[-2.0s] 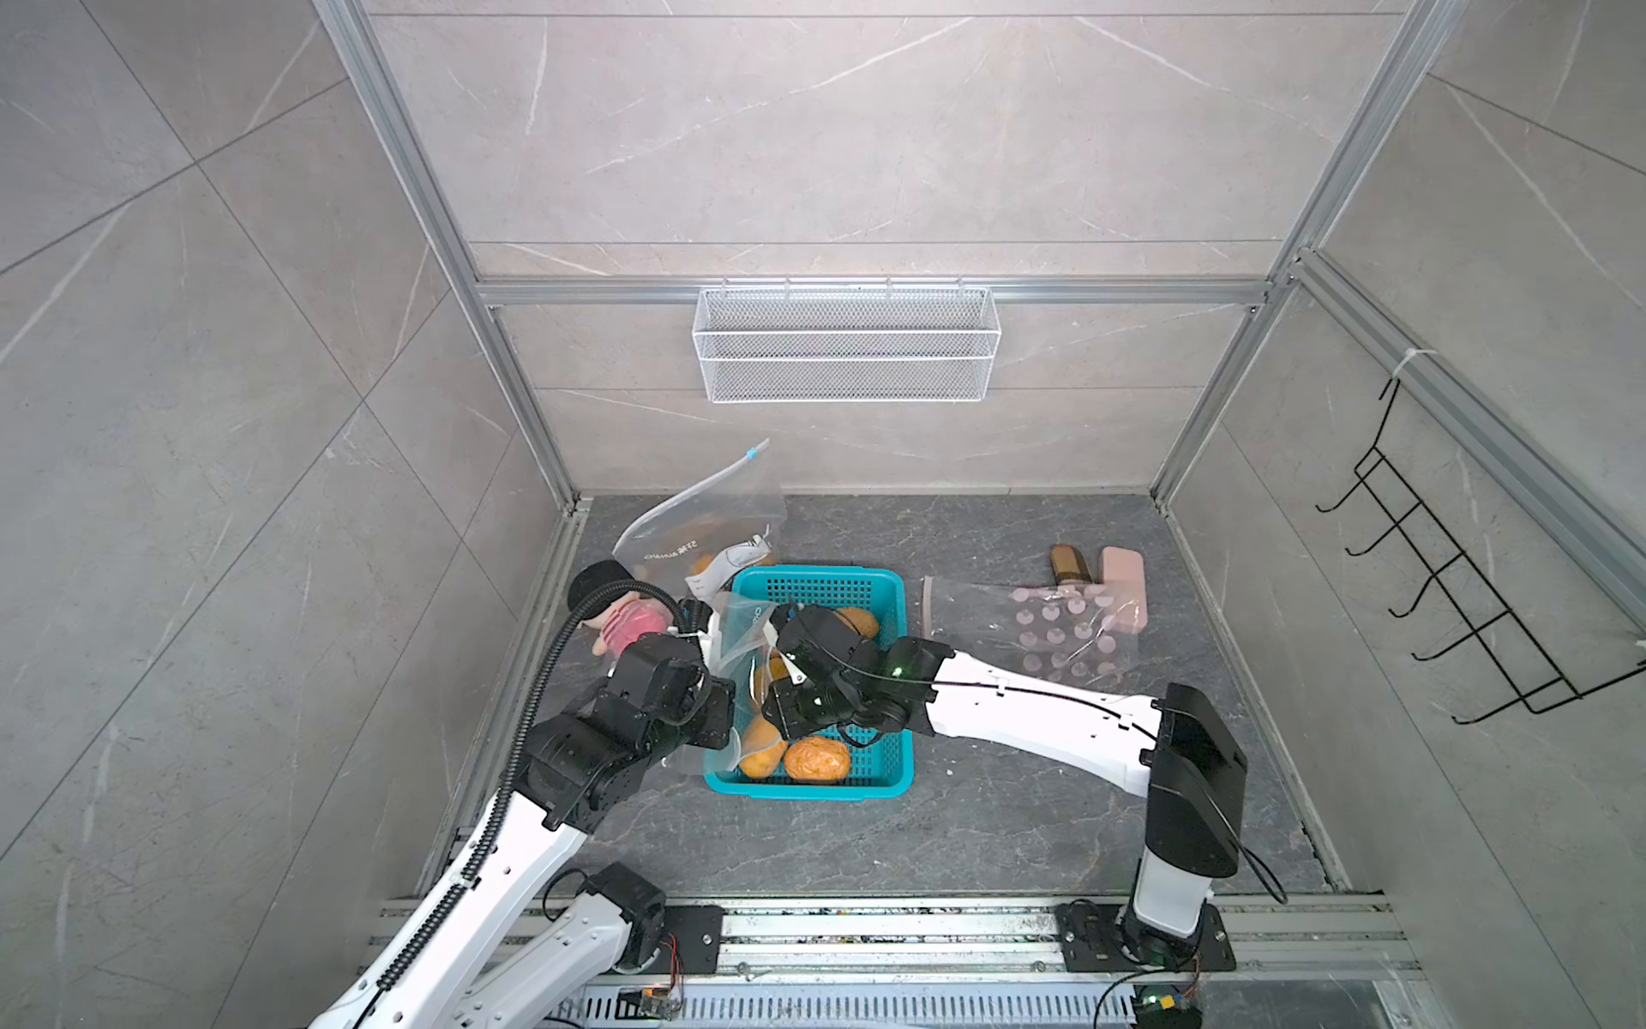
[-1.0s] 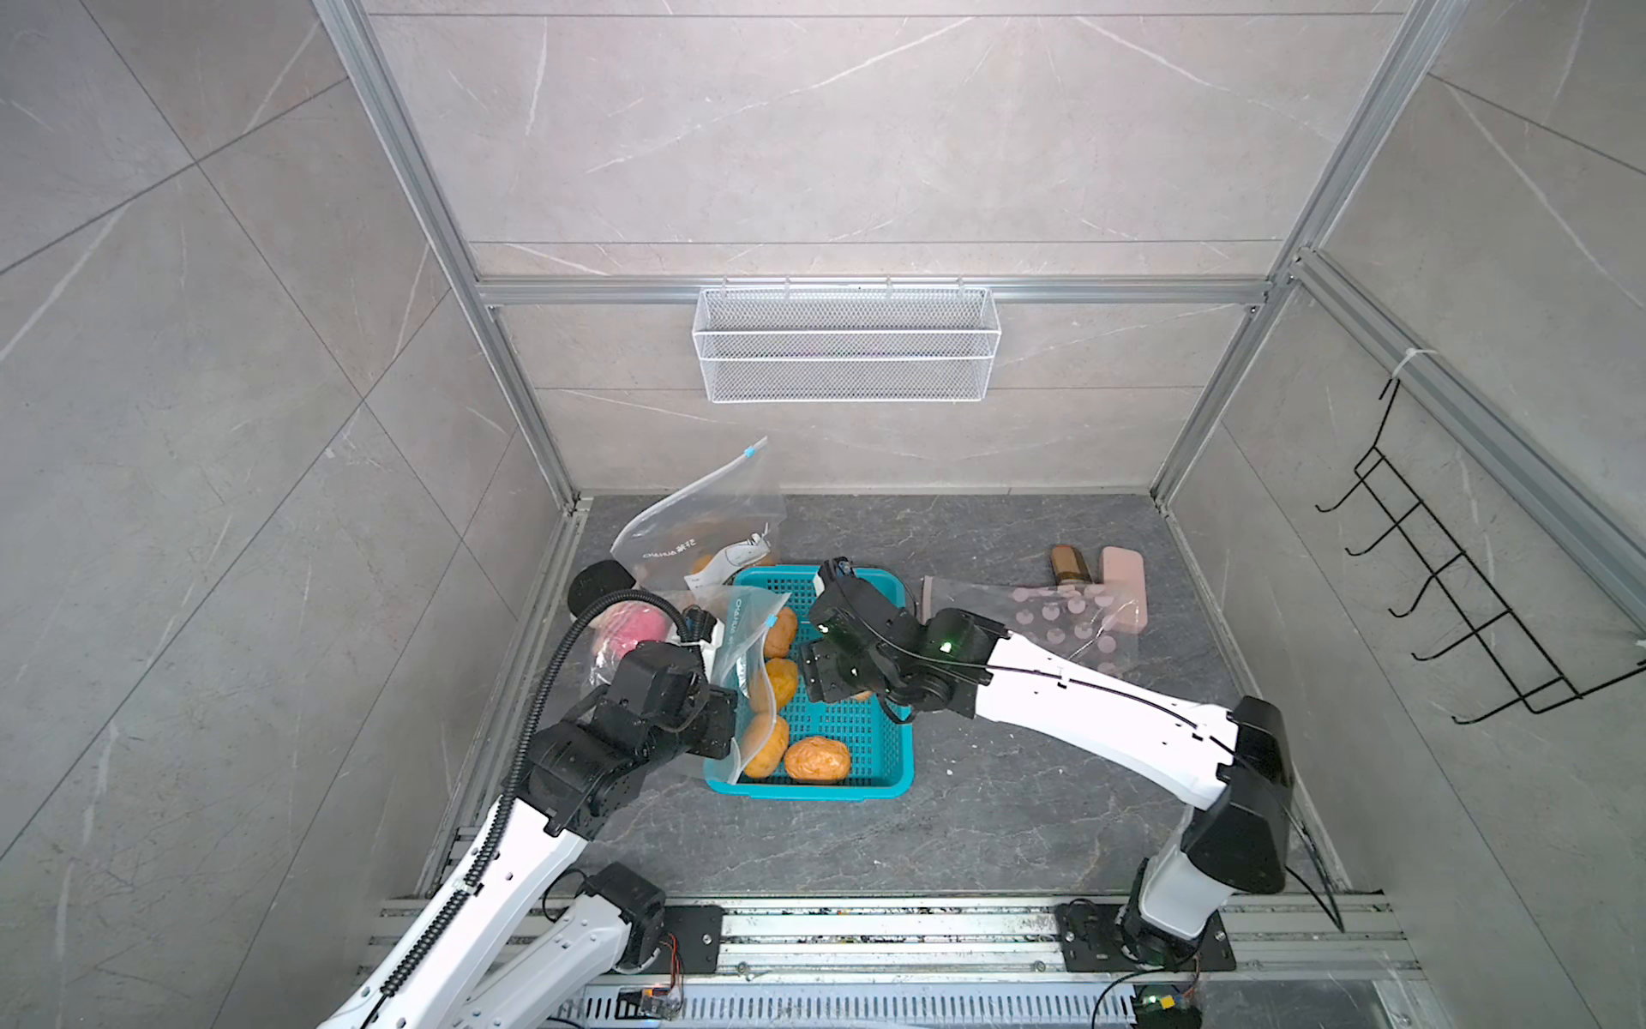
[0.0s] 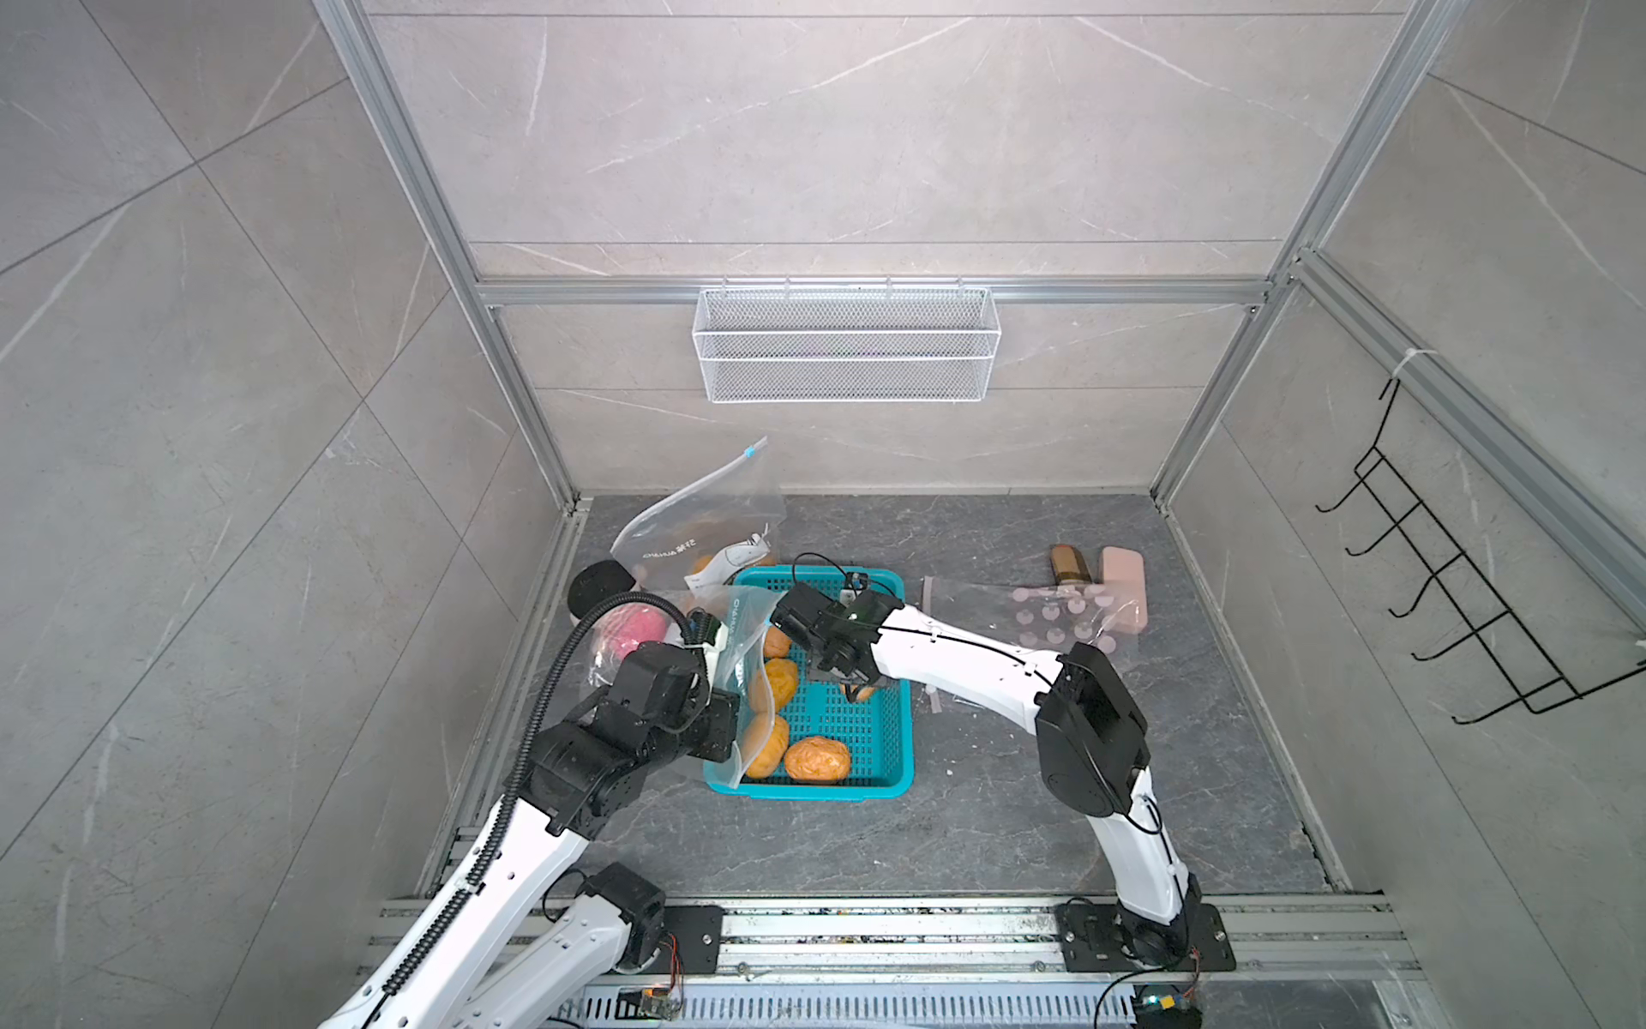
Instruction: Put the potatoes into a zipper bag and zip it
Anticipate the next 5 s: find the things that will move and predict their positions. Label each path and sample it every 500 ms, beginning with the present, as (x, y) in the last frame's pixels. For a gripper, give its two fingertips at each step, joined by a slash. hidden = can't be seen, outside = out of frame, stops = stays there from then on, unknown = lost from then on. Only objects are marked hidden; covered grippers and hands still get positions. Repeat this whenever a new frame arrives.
orange-brown potato: (859, 684) (855, 682) (851, 679) (838, 633) (766, 671) (763, 682) (760, 678) (759, 674) (756, 679) (730, 700) (730, 700)
robot's right gripper: (828, 658)/(876, 662) (835, 663)/(881, 672) (830, 666)/(868, 672) (823, 662)/(862, 664) (747, 693)/(773, 673) (741, 707)/(765, 684) (742, 708)/(769, 688) (738, 693)/(777, 677) (749, 696)/(786, 680) (787, 643)/(831, 626) (808, 623)/(847, 603)

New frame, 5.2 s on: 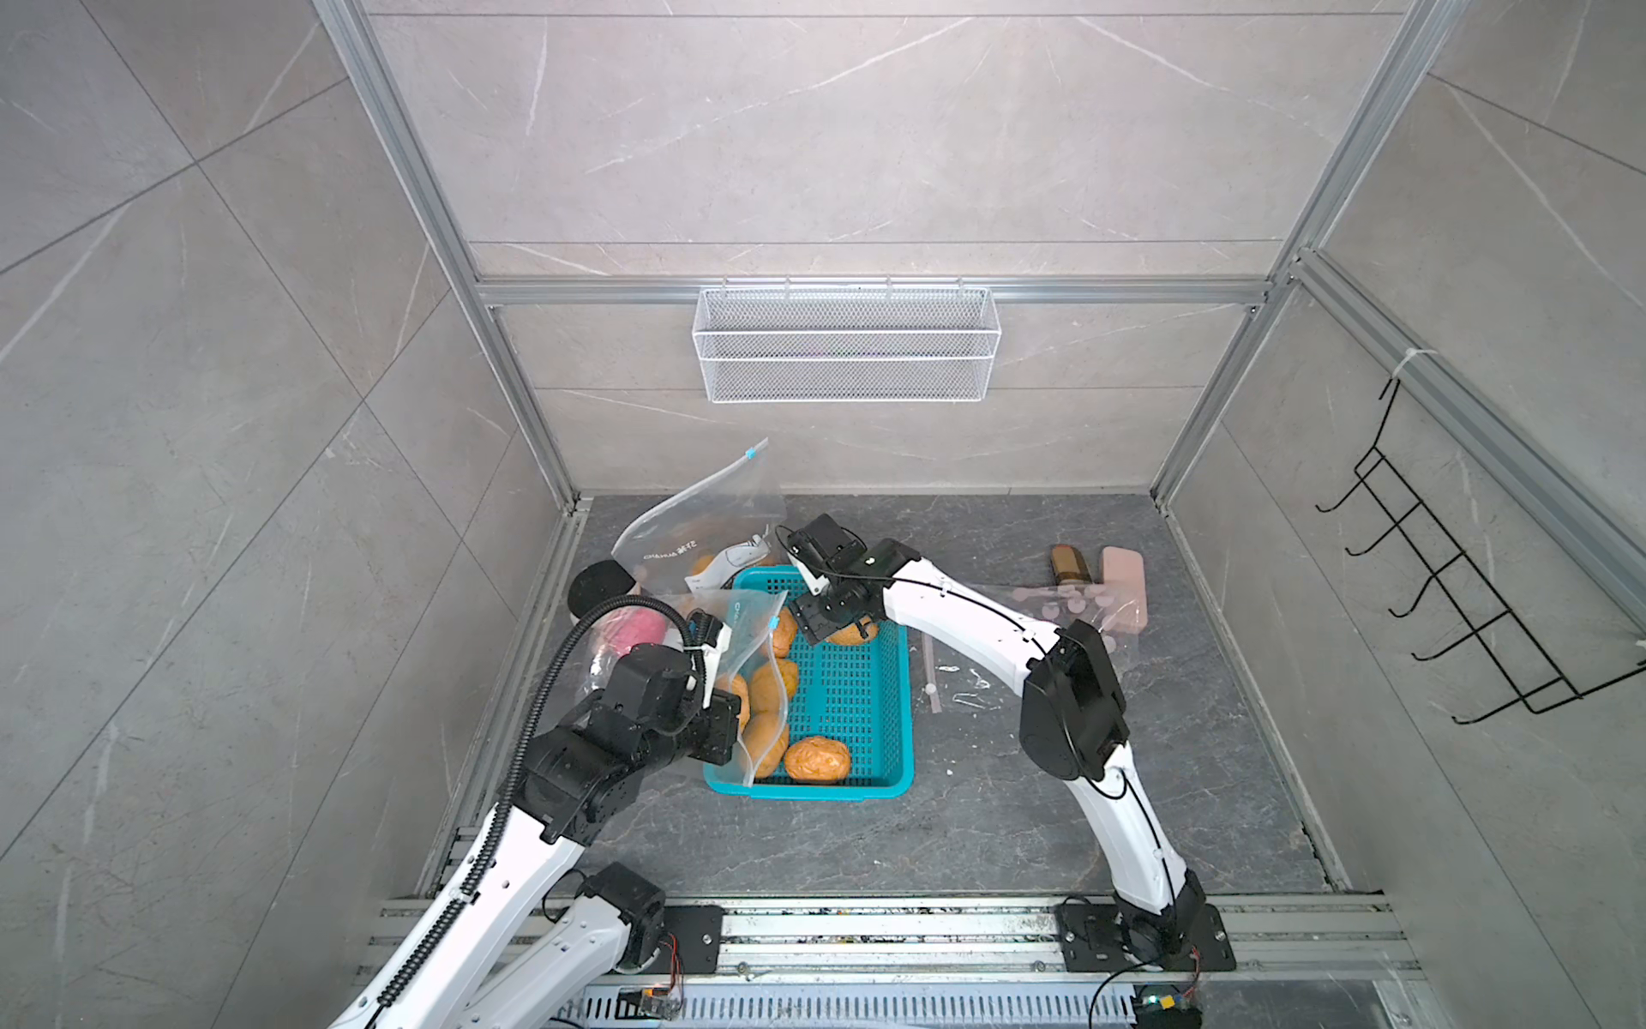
clear zipper bag: (687, 679) (665, 667) (668, 700) (696, 714) stops
orange-brown potato: (730, 700) (682, 733) (638, 764) hidden hidden hidden hidden hidden hidden hidden hidden
orange-brown potato: (851, 625) (851, 625) (851, 625) (851, 625) (851, 625) (851, 625) (851, 632) (851, 641) (816, 658) (777, 680) (769, 697)
robot's left gripper: (735, 703)/(736, 703) (642, 677)/(643, 677) (683, 678)/(684, 678) (763, 684)/(764, 685) (741, 725)/(741, 725) stops
robot's right gripper: (804, 623)/(841, 602) (811, 637)/(848, 614) (804, 625)/(841, 602) (818, 626)/(856, 604) (814, 618)/(847, 590) (819, 629)/(849, 599) (827, 643)/(854, 615) (829, 648)/(854, 628) (810, 625)/(833, 617) (753, 676)/(771, 667) (751, 690)/(770, 685)

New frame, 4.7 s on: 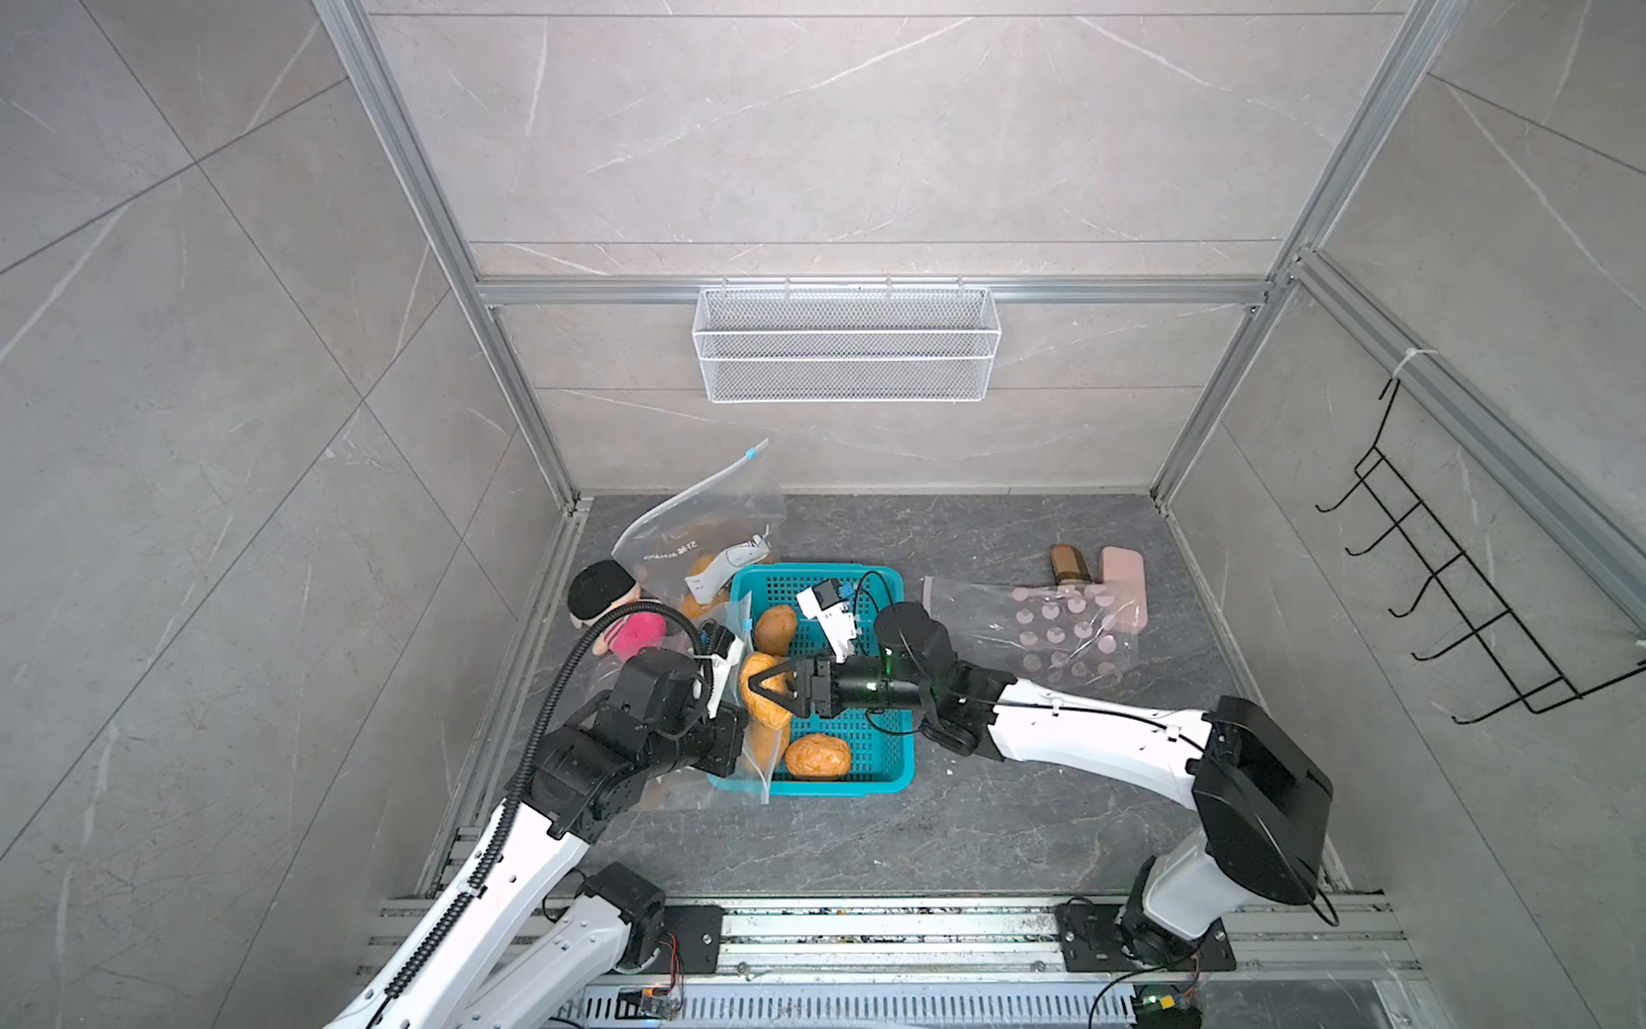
clear zipper bag: (700, 725) (698, 725) (697, 725) (697, 725) (697, 725) (697, 725) (697, 725) (662, 709) (648, 703) (663, 710) (675, 715)
orange-brown potato: (766, 689) (770, 702) (766, 707) (762, 704) (761, 702) (756, 720) (748, 743) hidden hidden hidden hidden
robot's left gripper: (745, 719)/(746, 720) (744, 722)/(745, 722) (744, 721)/(745, 721) (745, 721)/(746, 721) (745, 721)/(746, 722) (745, 721)/(746, 722) (744, 721)/(745, 721) (687, 705)/(688, 706) (652, 699)/(653, 699) (733, 696)/(734, 696) (728, 710)/(728, 711)
robot's right gripper: (751, 683)/(769, 677) (753, 692)/(773, 686) (750, 706)/(774, 700) (749, 705)/(778, 700) (741, 701)/(779, 698) (760, 694)/(801, 687) (761, 710)/(795, 700) (776, 701)/(809, 689) (783, 686)/(816, 673) (800, 689)/(835, 677) (798, 703)/(834, 692)

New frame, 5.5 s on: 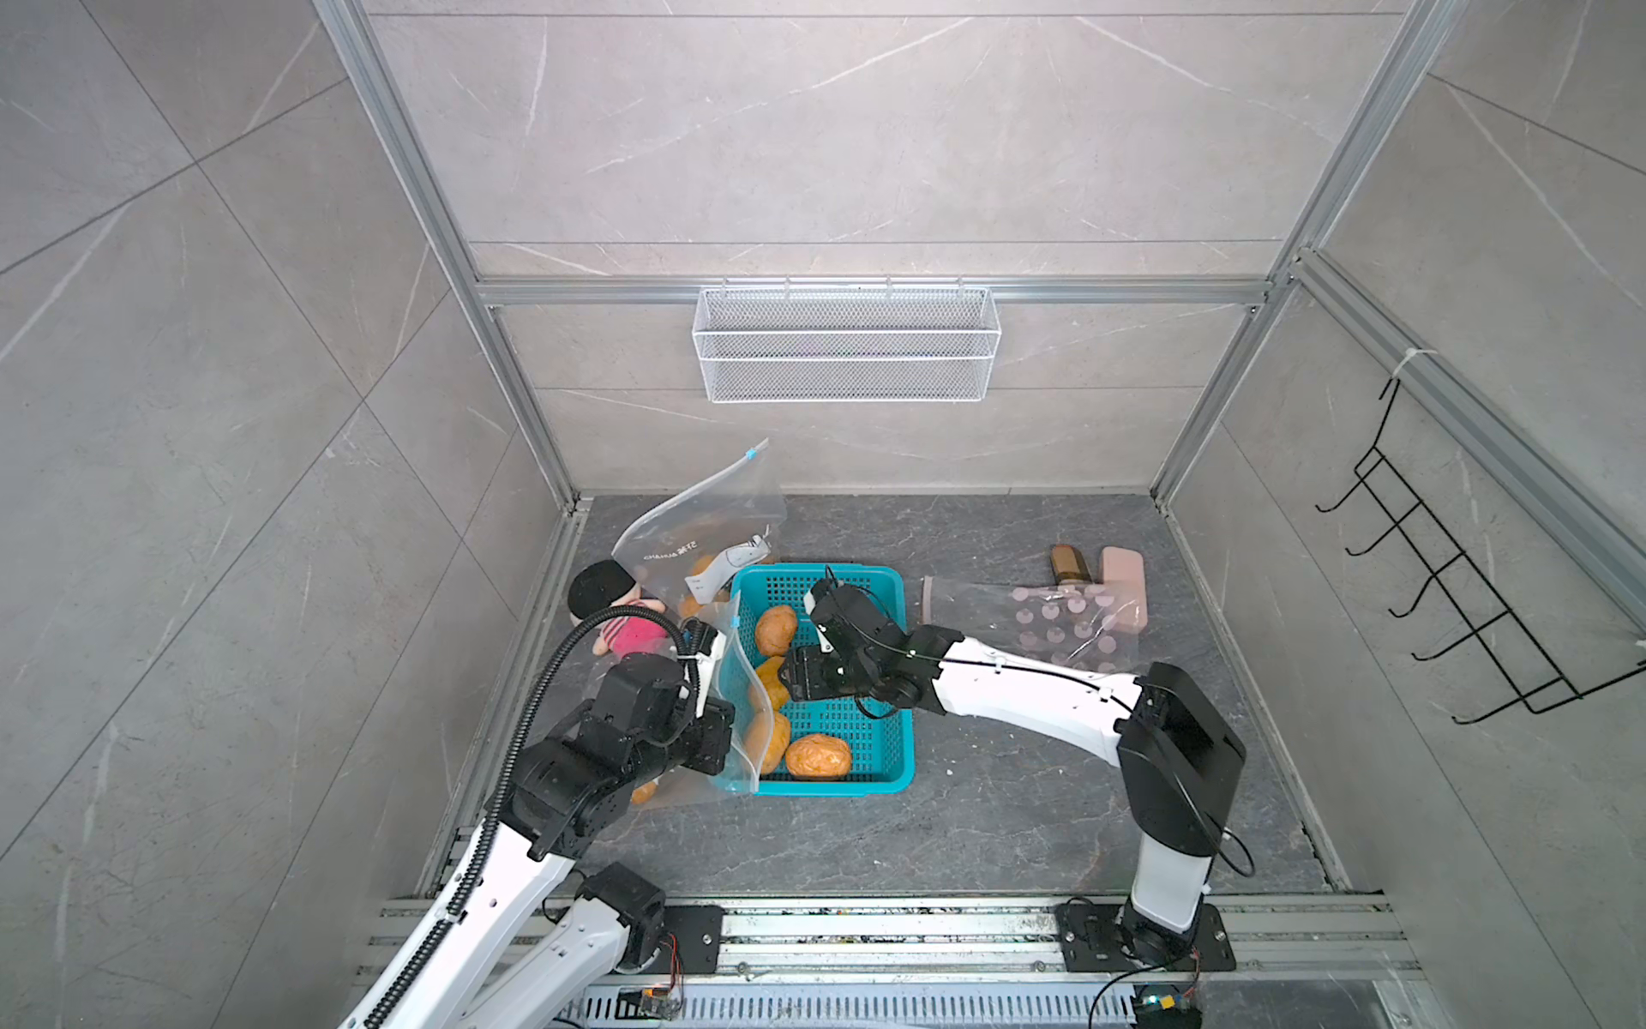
yellowish potato: (774, 684) (774, 684) (774, 684) (774, 678) (774, 671) (773, 670) (767, 686) (763, 691) (760, 697) (755, 714) (749, 729)
robot's right gripper: (780, 674)/(818, 670) (768, 664)/(810, 668) (751, 677)/(790, 683) (759, 682)/(791, 686) (795, 630)/(823, 629) (758, 664)/(781, 656) (750, 685)/(774, 675) (748, 687)/(775, 676) (742, 683)/(778, 673) (737, 687)/(778, 680) (755, 691)/(800, 684)

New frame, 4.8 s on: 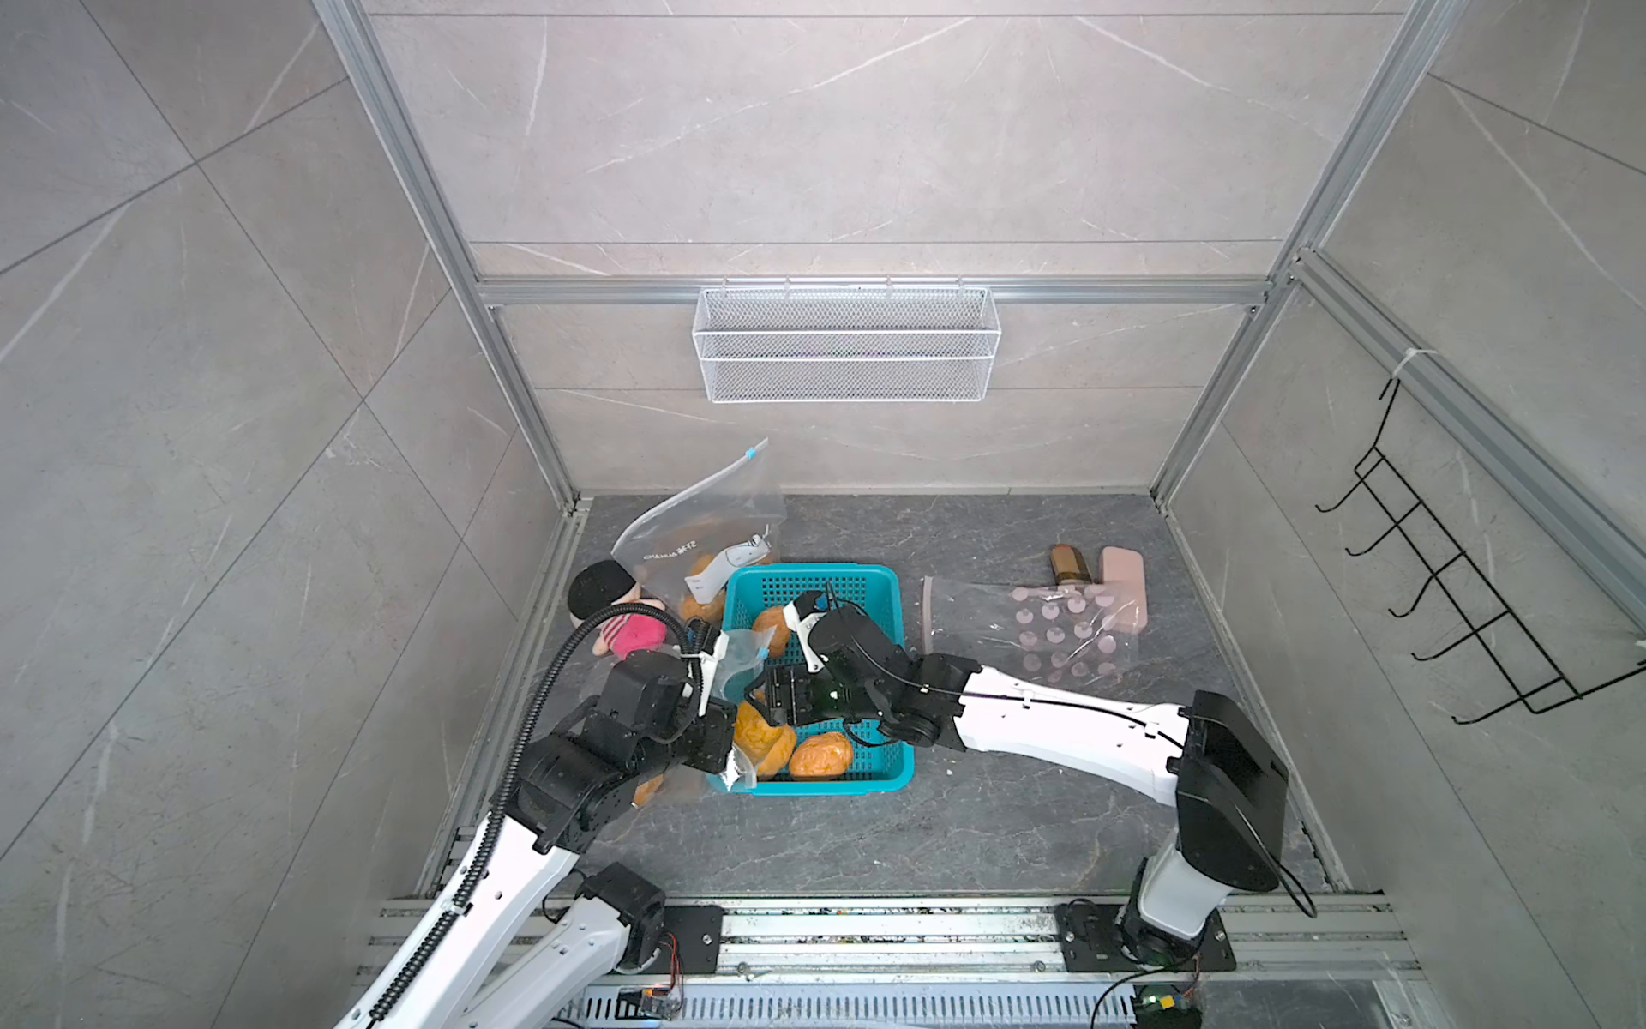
clear zipper bag: (684, 725) (685, 726) (686, 727) (687, 728) (674, 724) (672, 716) (647, 711) (638, 699) (640, 691) stops
yellowish potato: (751, 728) (746, 730) (741, 731) (736, 733) (725, 739) (701, 737) (664, 717) (666, 725) (673, 724) stops
robot's left gripper: (730, 710)/(731, 710) (730, 711)/(731, 711) (730, 711)/(731, 711) (729, 712)/(730, 712) (720, 711)/(721, 711) (696, 698)/(697, 698) (629, 683)/(630, 683) (610, 624)/(611, 624) (619, 606)/(620, 606) stops
robot's right gripper: (746, 693)/(789, 686) (783, 687)/(822, 680) (787, 722)/(820, 716) (752, 726)/(782, 722) (724, 719)/(758, 717) (744, 698)/(780, 683) (774, 696)/(807, 671) (774, 694)/(807, 666) (689, 683)/(723, 642) (663, 686)/(690, 656) (675, 666)/(677, 664)

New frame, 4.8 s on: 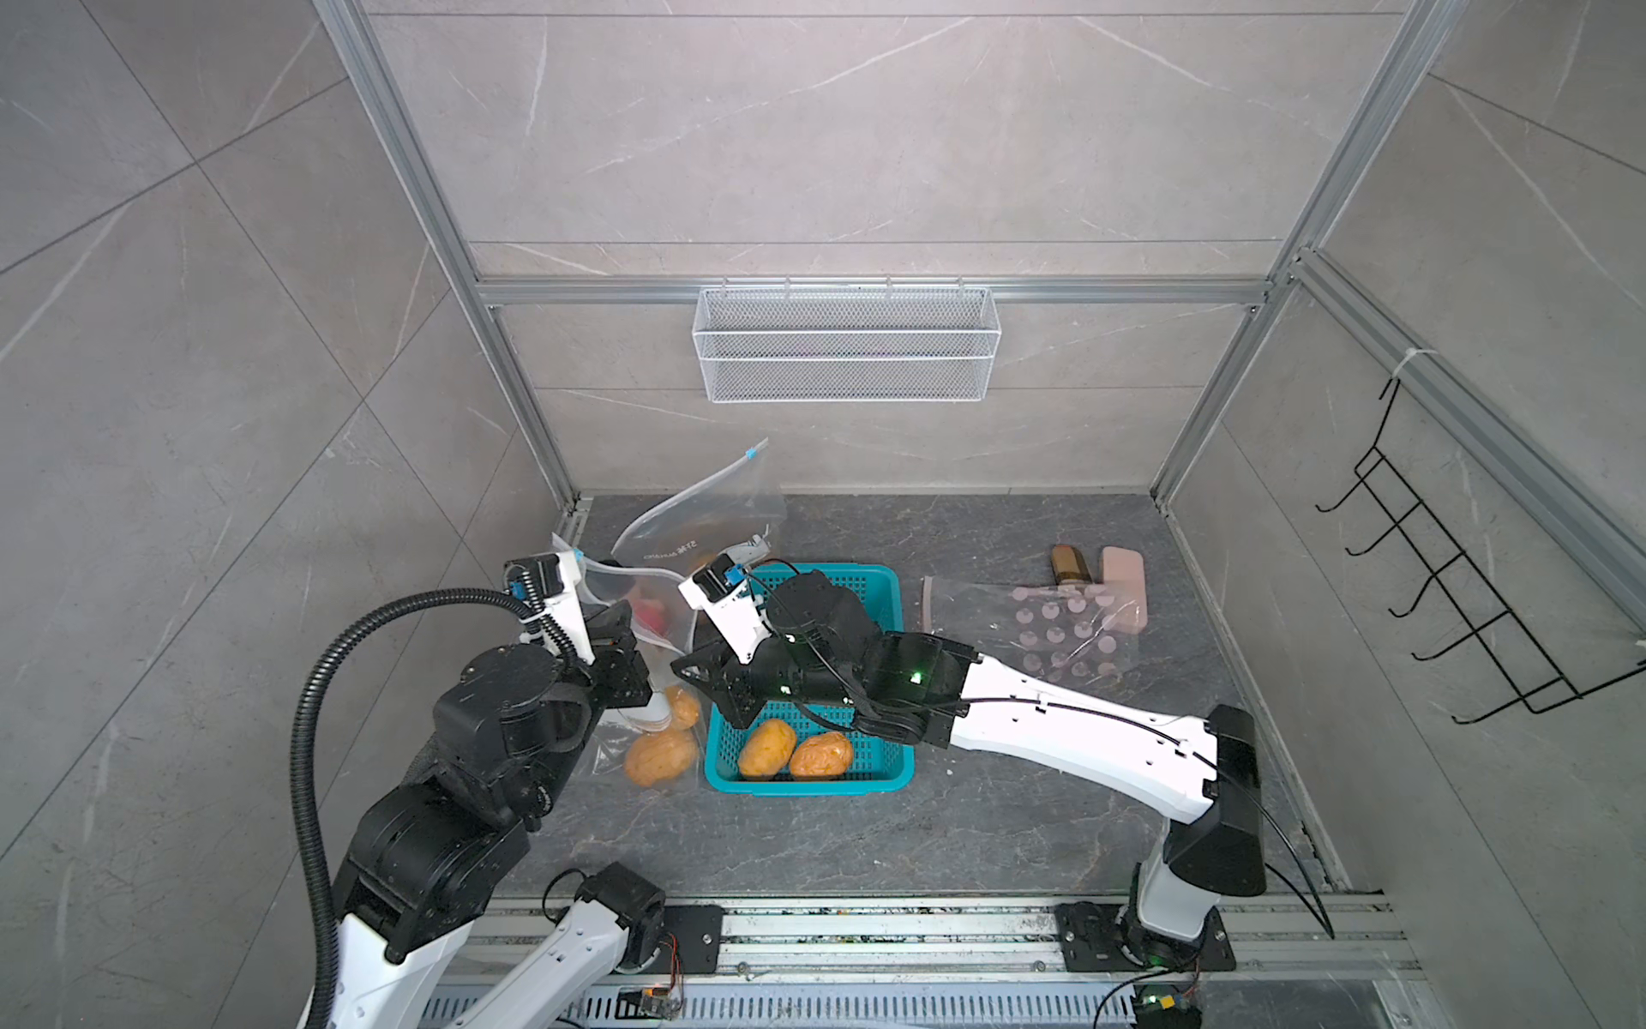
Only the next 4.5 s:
clear zipper bag: (646, 684) (653, 666) (705, 625) (790, 664) (805, 700) (809, 722) (813, 736) (817, 744) (816, 743) (818, 718)
orange-brown potato: (656, 761) (666, 752) (728, 692) (818, 738) (836, 733) (823, 737) (813, 726) (804, 706) (794, 702) (800, 715)
orange-brown potato: (674, 749) (684, 735) (748, 666) (810, 692) (833, 715) (842, 732) stops
yellowish potato: (676, 710) (692, 710) (782, 697) (836, 738) (856, 733) (829, 713) (828, 712) (845, 723) stops
robot's left gripper: (626, 606)/(626, 606) (608, 612)/(637, 611) (530, 625)/(596, 628) (591, 664)/(650, 674) (639, 696)/(697, 728) (646, 706)/(697, 759) (704, 703)/(727, 742) (732, 743)/(742, 765) (743, 770)/(743, 771) (734, 747)/(734, 748)
robot's right gripper: (673, 669)/(682, 659) (672, 645)/(673, 643) (689, 547)/(690, 545) (769, 593)/(770, 590) (843, 668)/(843, 665) (888, 716)/(888, 714) (904, 739)/(904, 736) (909, 735)/(909, 732) (905, 729)/(905, 727) (888, 731)/(890, 686)

